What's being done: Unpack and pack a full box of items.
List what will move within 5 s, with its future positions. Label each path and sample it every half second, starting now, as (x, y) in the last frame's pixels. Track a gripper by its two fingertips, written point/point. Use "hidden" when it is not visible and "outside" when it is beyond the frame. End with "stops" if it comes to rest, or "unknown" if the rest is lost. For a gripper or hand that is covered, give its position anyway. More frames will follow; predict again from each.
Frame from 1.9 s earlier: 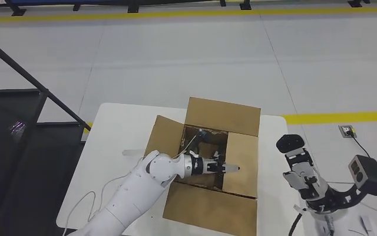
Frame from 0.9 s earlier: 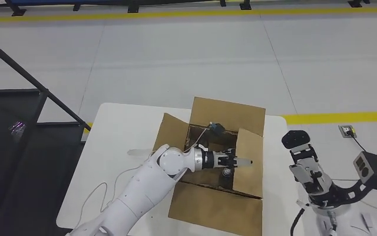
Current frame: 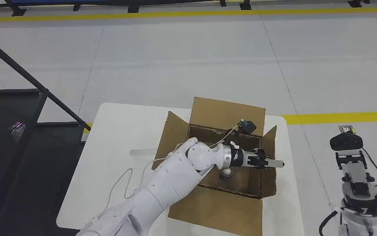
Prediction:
robot's left gripper: (263, 156)/(285, 165) (273, 157)/(296, 166) (273, 156)/(296, 164) (275, 155)/(297, 164) (261, 120)/(274, 130) (212, 113)/(223, 126) (174, 133)/(194, 156) (154, 129)/(176, 138) (142, 149)/(165, 147) (151, 146)/(175, 145) (170, 143)/(170, 143)
robot's right gripper: (356, 165)/(344, 134) outside/(365, 139) outside/(366, 142) (373, 169)/(361, 142) (329, 154)/(334, 124) (271, 146)/(292, 114) (254, 138)/(276, 109) (238, 152)/(263, 115) (229, 161)/(253, 123) (227, 164)/(251, 126) (228, 168)/(252, 131)

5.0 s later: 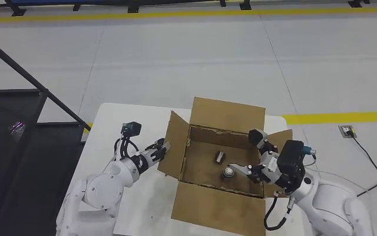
cardboard box: (223, 164) (213, 165) (206, 166) (201, 166) (196, 166) stops
small spray can: (228, 173) (219, 175) hidden hidden hidden (204, 176) (204, 176) (208, 171) (232, 152) (291, 143) (282, 170)
hollow metal cylinder: (220, 157) (220, 162) hidden hidden hidden hidden (205, 160) (194, 158) (190, 157) (193, 158) (200, 161)
robot's left gripper: (170, 143)/(170, 143) (158, 148)/(158, 148) (141, 153)/(141, 153) (132, 153)/(138, 150) (112, 144)/(129, 138) (108, 144)/(122, 137) (104, 144)/(118, 137) (103, 144)/(118, 137) (103, 140)/(117, 134) (110, 139)/(125, 134) (113, 138)/(128, 133)
robot's right gripper: (228, 168)/(252, 131) (217, 174)/(239, 132) (206, 187)/(225, 141) (202, 192)/(218, 146) (197, 192)/(206, 152) (199, 187)/(209, 153) (199, 188)/(209, 157) (201, 178)/(204, 170) (227, 151)/(234, 142) (296, 152)/(307, 146) (280, 175)/(287, 170)

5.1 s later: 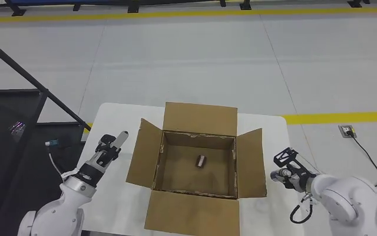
robot's left gripper: (112, 138)/(127, 133) (111, 138)/(125, 132) (110, 137)/(125, 131) (110, 136)/(126, 131) (103, 144)/(115, 139) (100, 145)/(111, 140) (102, 143)/(114, 138) (104, 145)/(116, 140) (110, 143)/(122, 138) (110, 145)/(122, 140) (108, 149)/(120, 145)
robot's right gripper: (279, 176)/(286, 172) (275, 180)/(283, 175) (271, 181)/(299, 164) (233, 168)/(260, 125) (183, 182)/(194, 143) (190, 175)/(202, 142) (190, 176)/(205, 147) (186, 171)/(206, 146) (181, 177)/(206, 154) (185, 174)/(215, 158) (186, 169)/(217, 160)

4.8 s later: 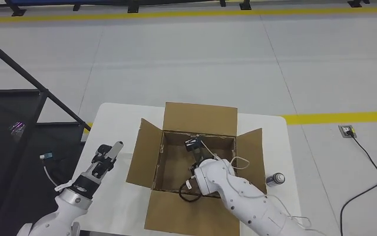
hollow metal cylinder: hidden hidden hidden hidden hidden (199, 159) (206, 158) (230, 154) (293, 169) (299, 182) (305, 196)
robot's left gripper: (109, 148)/(121, 143) (108, 149)/(119, 145) (106, 150)/(117, 146) (105, 151)/(117, 147) (108, 150)/(120, 146) (115, 148)/(128, 145) (128, 145)/(142, 144) (132, 138)/(144, 138) (130, 130)/(140, 128) (141, 140)/(149, 141) (158, 142)/(166, 146)
robot's right gripper: (187, 170)/(218, 158) (187, 165)/(214, 159) (193, 160)/(209, 158) (195, 162)/(201, 160) (189, 163)/(195, 160) (196, 159)/(203, 155) (198, 160)/(205, 156) (219, 149)/(227, 146) (301, 172)/(306, 169) (311, 183)/(316, 180) (305, 192)/(310, 189)

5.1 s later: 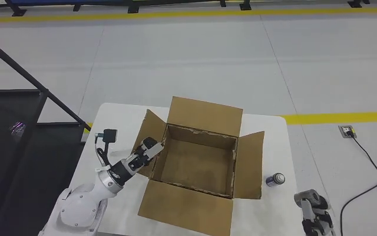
hollow metal cylinder: (306, 198) (301, 208) (297, 217) (293, 224) (289, 220) (275, 203) (273, 201) (272, 200) (273, 201) stops
robot's right gripper: (306, 197)/(312, 194) (292, 225)/(300, 221) (291, 224)/(298, 221) (291, 224)/(298, 221) (291, 224)/(298, 221) (271, 201)/(279, 199) (269, 199)/(276, 198) (268, 199)/(277, 198) (266, 200)/(281, 198) (266, 202)/(283, 200) (265, 198)/(284, 196)

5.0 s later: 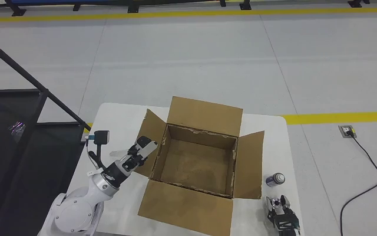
cardboard box: (195, 163) (195, 163) (195, 163) (195, 163) (195, 163) (197, 160) (187, 162) (181, 163) stops
hollow metal cylinder: (274, 204) (274, 204) (274, 204) (274, 204) (274, 204) (274, 204) (274, 204) (274, 204) (274, 204) (274, 204) (270, 195)
robot's left gripper: (149, 140)/(155, 144) (136, 132)/(143, 137) (106, 133)/(119, 130) (115, 144)/(134, 133) (134, 146)/(148, 140) (139, 145)/(139, 145) (128, 151)/(128, 151) (111, 154)/(128, 147) (98, 147)/(110, 142) stops
robot's right gripper: (265, 198)/(284, 196) (282, 211)/(324, 208) (288, 212)/(329, 206) (266, 209)/(307, 198) (263, 206)/(301, 195) (256, 204)/(292, 191) (249, 207)/(285, 190) (254, 209)/(293, 194) (259, 210)/(292, 193) (264, 206)/(287, 196) (265, 194)/(272, 190)

